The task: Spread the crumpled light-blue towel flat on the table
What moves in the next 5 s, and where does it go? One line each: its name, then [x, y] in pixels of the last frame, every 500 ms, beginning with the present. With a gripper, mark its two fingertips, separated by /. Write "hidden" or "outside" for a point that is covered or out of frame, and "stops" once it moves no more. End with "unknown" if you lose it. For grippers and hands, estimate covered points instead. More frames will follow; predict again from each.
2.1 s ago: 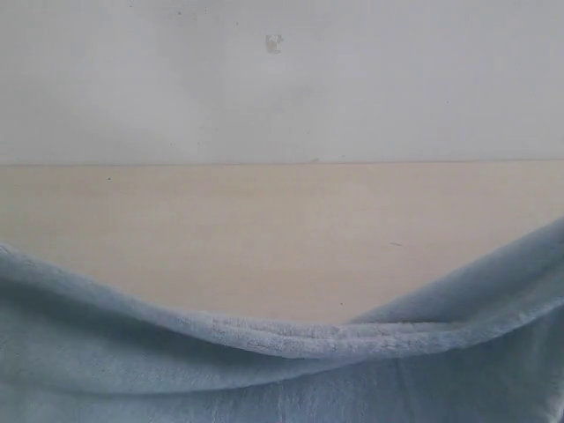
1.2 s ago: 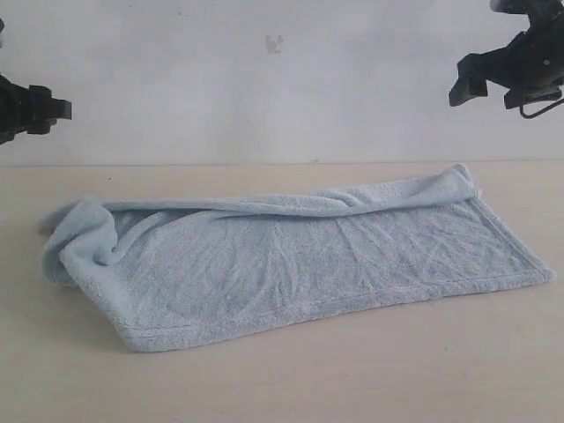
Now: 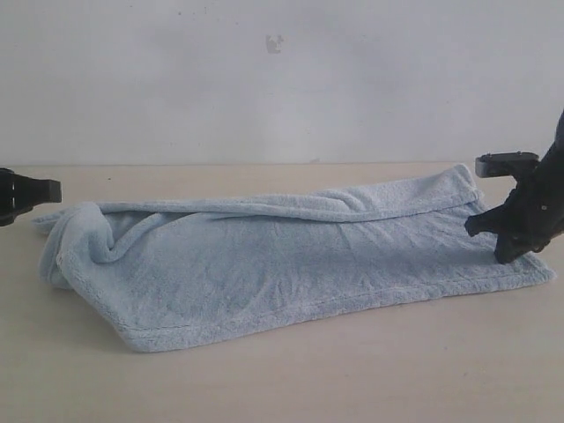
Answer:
light-blue towel: [279, 257] [290, 265] [317, 278] [330, 284] [330, 284] [330, 284] [332, 284] [332, 284] [312, 293] [289, 310] [289, 310]
robot's left gripper: [9, 204]/[31, 203] [4, 209]/[26, 208] outside/[49, 273] [29, 275]/[79, 279] [5, 262]/[63, 259] [29, 255]/[72, 245] [60, 280]/[96, 271] [92, 281]/[96, 279] [9, 262]/[12, 261] outside/[30, 358] outside/[47, 243]
robot's right gripper: [500, 262]/[501, 262] [512, 290]/[513, 289] outside outside [561, 325]/[562, 325] [560, 327]/[561, 327] [559, 327]/[561, 327] [559, 326]/[561, 326] [558, 325]/[559, 325] [555, 317]/[556, 317] [517, 250]/[518, 250]

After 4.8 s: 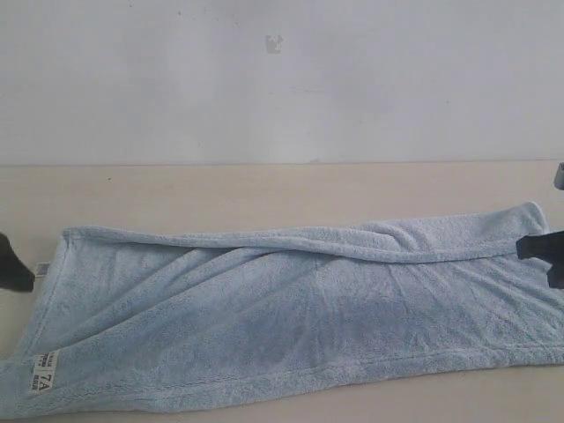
light-blue towel: [289, 310] [289, 310] [289, 310] [289, 310] [290, 310] [306, 296] [284, 280] stops
robot's left gripper: outside/[30, 287] [23, 253]/[78, 235] [25, 254]/[79, 237] [24, 253]/[79, 236] [23, 252]/[78, 235] [24, 251]/[79, 234] [28, 256]/[82, 238] [30, 255]/[83, 237] [38, 254]/[90, 234] [72, 254]/[123, 239] [74, 255]/[124, 240]
robot's right gripper: [553, 283]/[554, 283] [501, 237]/[502, 237] [532, 218]/[555, 220] [512, 225]/[550, 225] [529, 239]/[531, 239] [509, 150]/[511, 150] [458, 123]/[492, 138] [524, 179]/[525, 179] [534, 199]/[534, 199] [532, 217]/[532, 217] [539, 230]/[539, 230]

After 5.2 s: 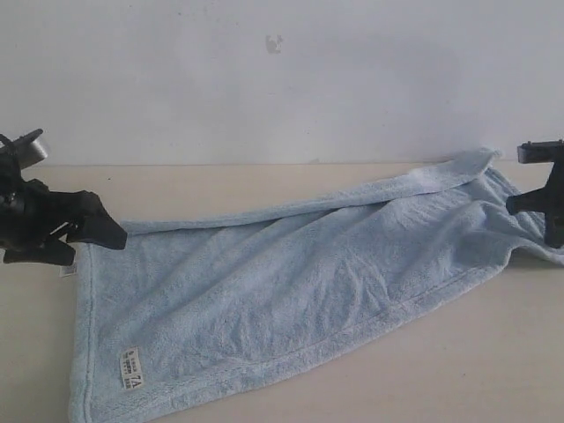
light-blue towel: [287, 283] [300, 293] [302, 293] [300, 301] [294, 325] [294, 329] stops
robot's left gripper: [76, 259]/[125, 245] [112, 336]/[153, 332] [143, 383]/[146, 383] outside outside outside outside outside outside stops
robot's right gripper: [554, 249]/[554, 249] outside outside outside outside [554, 249]/outside [547, 245]/[548, 246] [523, 246]/[524, 246] [529, 252]/[530, 252] [514, 243]/[515, 243] [473, 131]/[474, 131]

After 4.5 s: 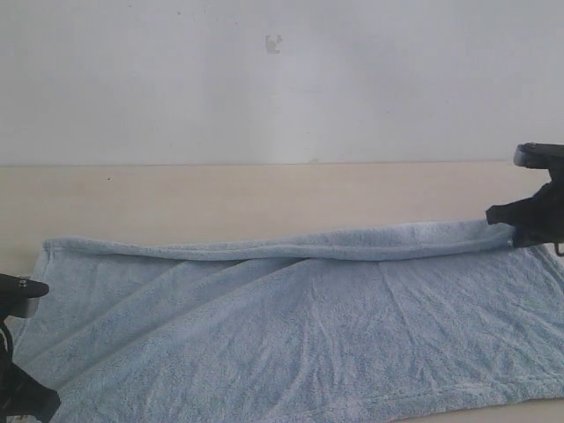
light-blue towel: [294, 331] [297, 330] [299, 328] [300, 327] [299, 316] [298, 307] [298, 306] [298, 306] [300, 301] stops
robot's left gripper: outside outside [8, 421]/outside [15, 418]/[19, 419] [17, 417]/[20, 418] [18, 417]/[21, 418] [23, 417]/[26, 418] [27, 418]/[31, 419] [27, 419]/[31, 419] [34, 396]/[37, 397] [63, 420]/[67, 420]
robot's right gripper: [514, 243]/[515, 243] [473, 131]/[474, 131] [356, 198]/[357, 198] [285, 252]/[285, 252] [291, 260]/[292, 260] [303, 187]/[304, 187] [328, 232]/[329, 232] [364, 224]/[365, 224] [382, 162]/[383, 162] [426, 195]/[426, 195] [501, 291]/[501, 291]

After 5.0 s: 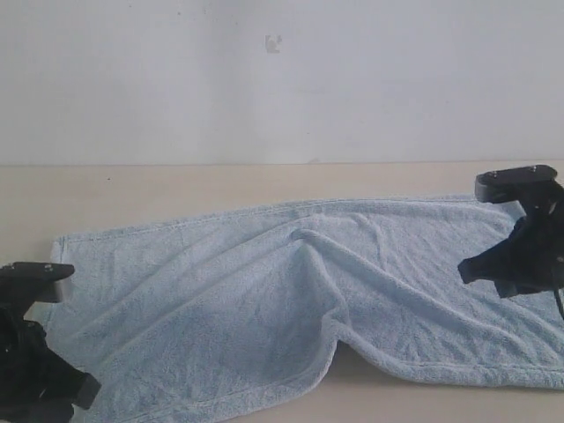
light-blue towel: [300, 301] [295, 310] [290, 318] [287, 323] stops
robot's left gripper: [63, 420]/[67, 420] outside outside outside outside outside outside outside outside outside outside
robot's right gripper: [501, 291]/[501, 291] [504, 296]/[504, 296] [534, 332]/[534, 332] [530, 277]/[530, 277] outside outside outside outside outside stops

